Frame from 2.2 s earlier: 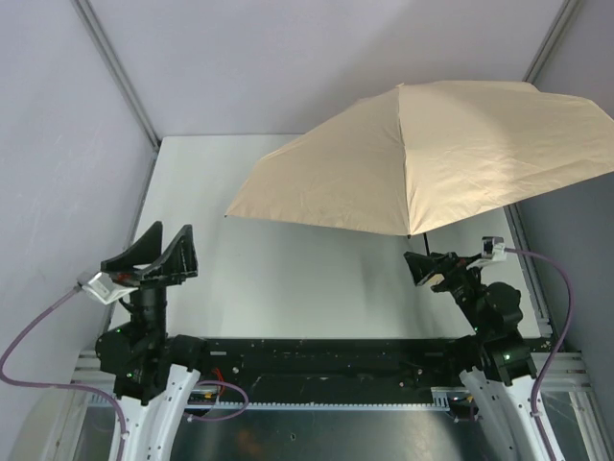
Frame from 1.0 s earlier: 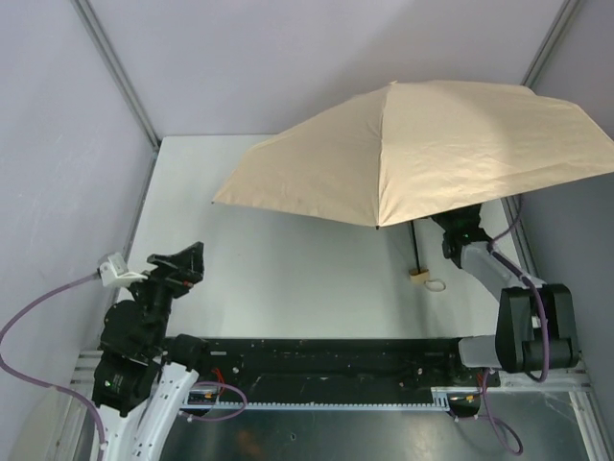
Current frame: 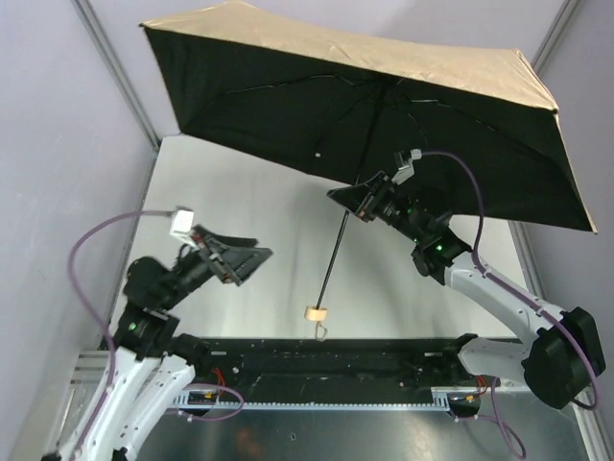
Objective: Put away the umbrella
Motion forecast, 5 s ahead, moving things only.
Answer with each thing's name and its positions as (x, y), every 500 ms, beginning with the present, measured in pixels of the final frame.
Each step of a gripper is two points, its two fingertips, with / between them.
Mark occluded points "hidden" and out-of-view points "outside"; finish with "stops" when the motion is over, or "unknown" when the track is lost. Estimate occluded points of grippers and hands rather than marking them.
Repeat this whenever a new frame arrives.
beige folding umbrella: (369, 130) (366, 141) (359, 151) (350, 158) (364, 168) (365, 166) (365, 163) (364, 159) stops
robot's left gripper: (258, 240)/(271, 248) (332, 277)/(339, 292) (338, 278)/(339, 278) (324, 270)/(324, 270) (330, 275)/(330, 275) (330, 280)/(330, 281) (329, 278)/(330, 278) stops
robot's right gripper: (329, 192)/(329, 192) (311, 214)/(311, 214) (310, 216)/(310, 216) (330, 205)/(339, 205) (341, 154)/(344, 161) (356, 131)/(353, 139) (375, 128)/(373, 138) (372, 127)/(368, 135) (366, 128)/(363, 135) (360, 124)/(354, 130) (359, 124)/(357, 127)

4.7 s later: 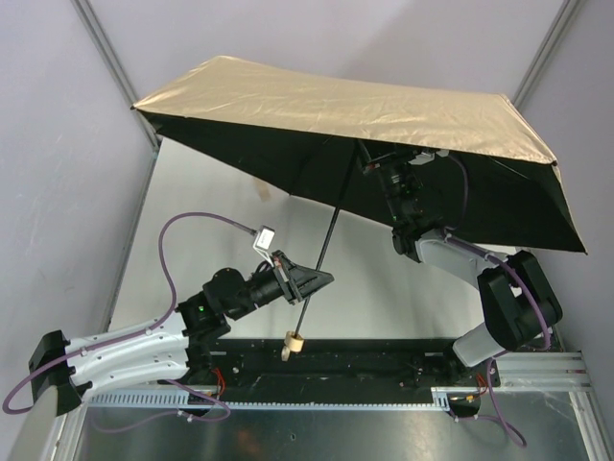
beige folding umbrella: (361, 156) (363, 160) (365, 168) (365, 192) (357, 225) (355, 169) (355, 156) (355, 143) (353, 140) (368, 145) (386, 134)
robot's left gripper: (332, 275)/(332, 275) (326, 272)/(326, 272) (346, 273)/(346, 273) (331, 267)/(336, 269) (325, 248)/(345, 256) (337, 266)/(341, 268) (347, 269)/(347, 269) (350, 267)/(351, 268) (342, 255)/(342, 256) (340, 241)/(341, 242) (338, 282)/(339, 283)
robot's right gripper: (358, 124)/(354, 128) (358, 128)/(357, 130) (356, 126)/(357, 128) (355, 140)/(356, 140) (335, 157)/(336, 157) (345, 121)/(347, 124) (352, 110)/(355, 114) (356, 99)/(356, 104) (346, 114)/(346, 114) (359, 121)/(360, 122) (379, 103)/(379, 105)

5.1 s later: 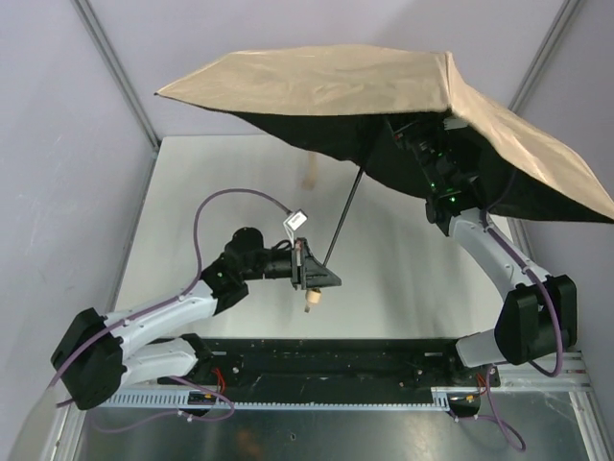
beige folding umbrella: (391, 130) (338, 158) (344, 160) (357, 179) (357, 212) (360, 227) (369, 207) (366, 209) (363, 207) (370, 193) (378, 189)
robot's left gripper: (340, 278)/(340, 278) (342, 218)/(342, 218) (343, 227)/(346, 226) (310, 231)/(322, 244) (314, 226)/(329, 228) (294, 212)/(308, 215) (276, 172)/(289, 179) (315, 198)/(332, 209) (311, 191)/(330, 201) (251, 195)/(271, 199) (314, 236)/(317, 238)
robot's right gripper: (380, 102)/(380, 104) (316, 176)/(317, 177) (328, 176)/(329, 178) (358, 171)/(359, 174) (347, 248)/(349, 250) (347, 243)/(349, 244) (349, 236)/(350, 234) (343, 243)/(343, 241) (333, 236)/(333, 234) (340, 224)/(340, 221) (343, 228)/(343, 226)

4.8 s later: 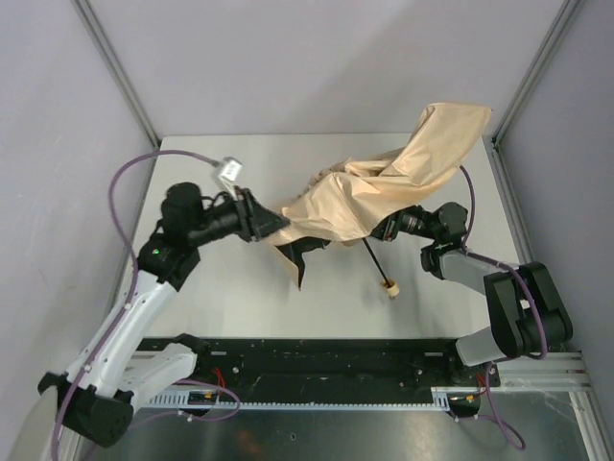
beige folding umbrella: (376, 190) (382, 187) (359, 206) (353, 211) (350, 206) (335, 211) (320, 220) (314, 233) (311, 247) (310, 251) (309, 254)
robot's left gripper: (283, 218)/(289, 220) (290, 219)/(304, 229) (280, 200)/(298, 203) (308, 206)/(322, 212) (320, 195)/(320, 196) (307, 186)/(308, 187) (297, 189)/(299, 190) (293, 202)/(294, 203) (317, 221)/(318, 223) (312, 213)/(314, 214) (312, 216)/(313, 217)
robot's right gripper: (348, 223)/(348, 221) (353, 216)/(353, 214) (344, 237)/(343, 234) (337, 249)/(336, 246) (330, 245)/(330, 241) (342, 253)/(351, 243) (371, 253)/(387, 247) (412, 190)/(428, 191) (324, 206)/(335, 203) (367, 193)/(396, 184) (337, 238)/(354, 219)

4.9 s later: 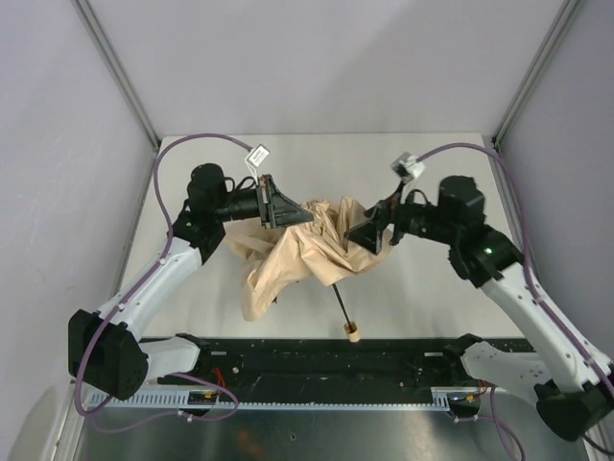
beige folding umbrella: (310, 253) (302, 264) (301, 261) (322, 239) (330, 240) (338, 241) (337, 233) (345, 220) (390, 180) (398, 186) (349, 247)
robot's left gripper: (311, 215)/(313, 216) (324, 224)/(325, 225) (321, 222)/(322, 228) (273, 190)/(283, 203) (296, 223)/(304, 227) (296, 220)/(296, 220) (296, 213)/(296, 213) (255, 201)/(279, 204) (252, 201)/(276, 207) (252, 241)/(275, 236) (260, 287)/(276, 266)
robot's right gripper: (345, 233)/(363, 214) (305, 260)/(318, 238) (319, 252)/(319, 252) (339, 237)/(339, 237) (356, 225)/(356, 225) (353, 237)/(353, 237) (334, 232)/(334, 232) (352, 206)/(352, 206) (397, 169)/(397, 169) (366, 186)/(366, 186) (321, 267)/(321, 267)

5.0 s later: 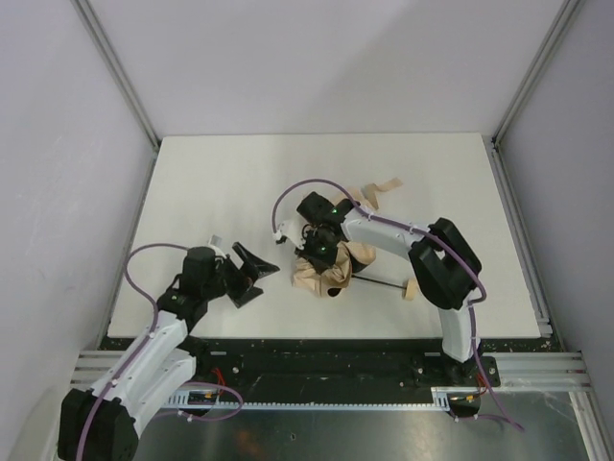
beige folding umbrella: (343, 254) (345, 257) (344, 259) (343, 260) (342, 261) (342, 258) (343, 253) (339, 251) (327, 250) (319, 251) (317, 253)
robot's left gripper: (262, 289)/(276, 267) (284, 291)/(289, 264) (295, 294)/(302, 265) (305, 278)/(310, 260) (307, 271)/(308, 268) (306, 276)/(306, 273) (305, 278)/(305, 275) (299, 276)/(300, 273) (268, 272)/(277, 245) (263, 282)/(271, 256) (273, 289)/(279, 261)
robot's right gripper: (319, 270)/(319, 270) (318, 272)/(318, 272) (315, 275)/(315, 275) (312, 276)/(312, 276) (311, 278)/(312, 276) (306, 285)/(320, 254) (304, 303)/(313, 274) (307, 278)/(308, 276) (290, 275)/(292, 272) (286, 275)/(287, 273) (289, 279)/(290, 278)

